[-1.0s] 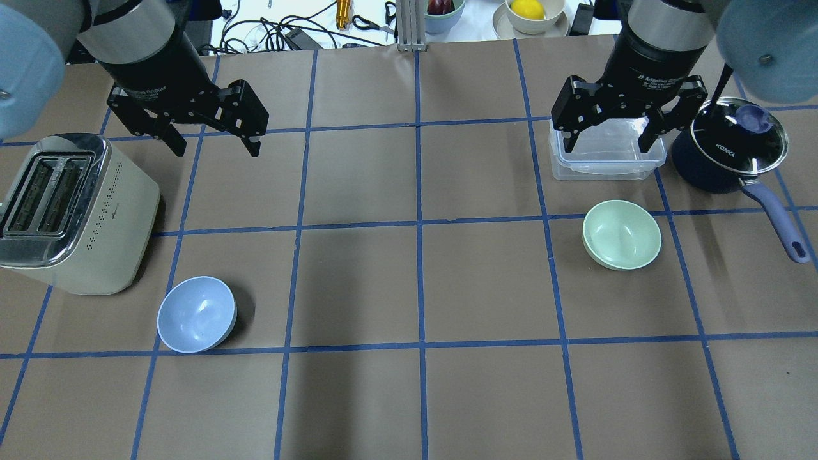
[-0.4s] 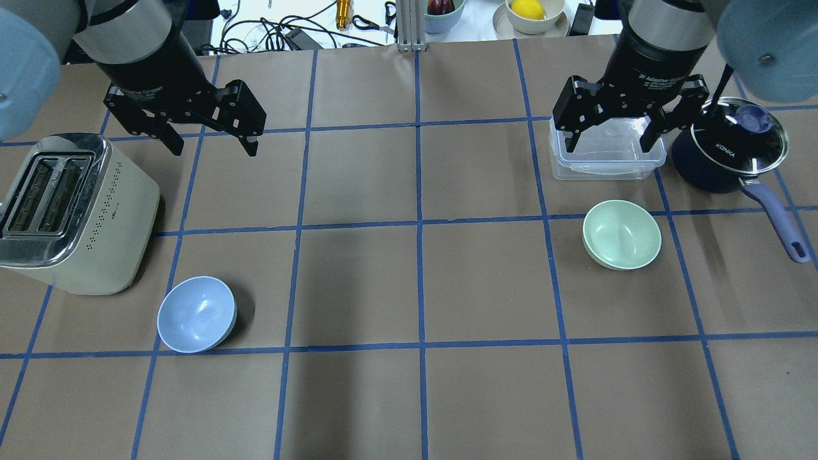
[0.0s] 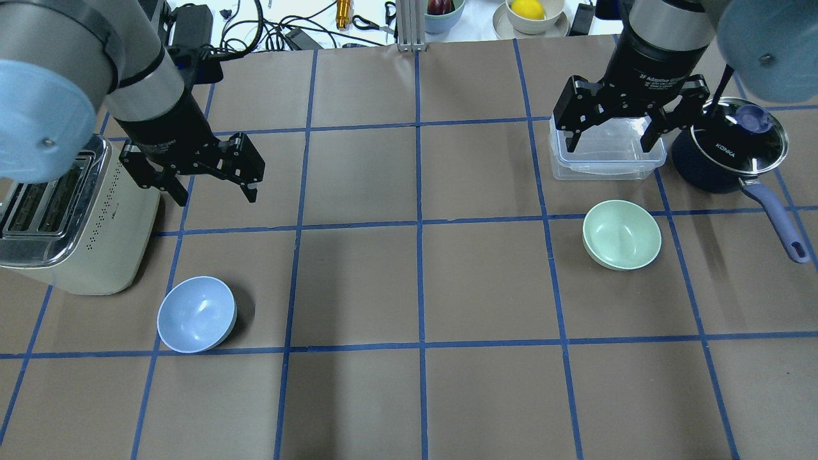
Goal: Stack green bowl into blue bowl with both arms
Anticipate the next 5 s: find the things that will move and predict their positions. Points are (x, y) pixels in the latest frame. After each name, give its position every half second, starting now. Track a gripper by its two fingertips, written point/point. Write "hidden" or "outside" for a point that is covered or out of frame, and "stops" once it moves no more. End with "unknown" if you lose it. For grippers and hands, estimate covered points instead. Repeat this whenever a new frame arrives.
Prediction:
blue bowl: (197, 314) (197, 314) (197, 314) (197, 313) (201, 305) (263, 240) (351, 193) (392, 185) (406, 187) (419, 187) (424, 189)
green bowl: (621, 235) (621, 235) (621, 235) (621, 235) (621, 235) (621, 239) (630, 218) (635, 203) (634, 193) (632, 178) (529, 158)
robot's left gripper: (188, 200)/(252, 197) (205, 264)/(259, 257) (208, 302)/(258, 295) (223, 314)/(255, 309) (238, 299)/(240, 298) (302, 223)/(305, 223) (395, 174)/(398, 173) (428, 180)/(430, 180) (443, 186)/(446, 185) (400, 156)/(430, 154) (273, 128)/(324, 127)
robot's right gripper: (571, 148)/(639, 149) (632, 140)/(697, 149) (640, 172)/(694, 180) (626, 220)/(675, 224) (629, 246)/(669, 249) (644, 253)/(649, 254) (657, 225)/(660, 225) (662, 211)/(665, 211) (661, 206)/(663, 206) (644, 182)/(647, 182) (558, 173)/(560, 173)

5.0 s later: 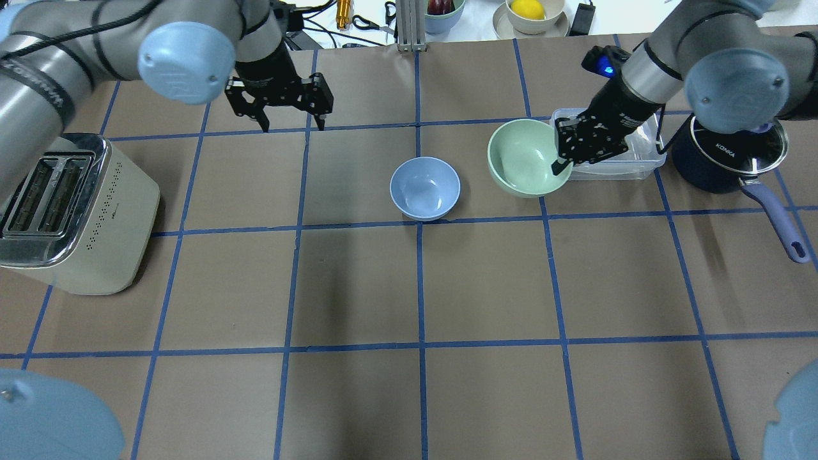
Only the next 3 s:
green bowl: (529, 158) (447, 161) (429, 169) (426, 181) stops
robot's left gripper: (273, 128)/(324, 127) (200, 129)/(254, 126) (201, 127)/(260, 124) (189, 152)/(249, 149) (192, 158)/(250, 155) (189, 148)/(250, 144) (185, 142)/(248, 138)
robot's right gripper: (558, 173)/(560, 173) (470, 173)/(473, 173) (454, 178)/(456, 179) (445, 171)/(470, 176) (492, 146)/(542, 154) (569, 146)/(632, 151) (584, 160)/(653, 165)

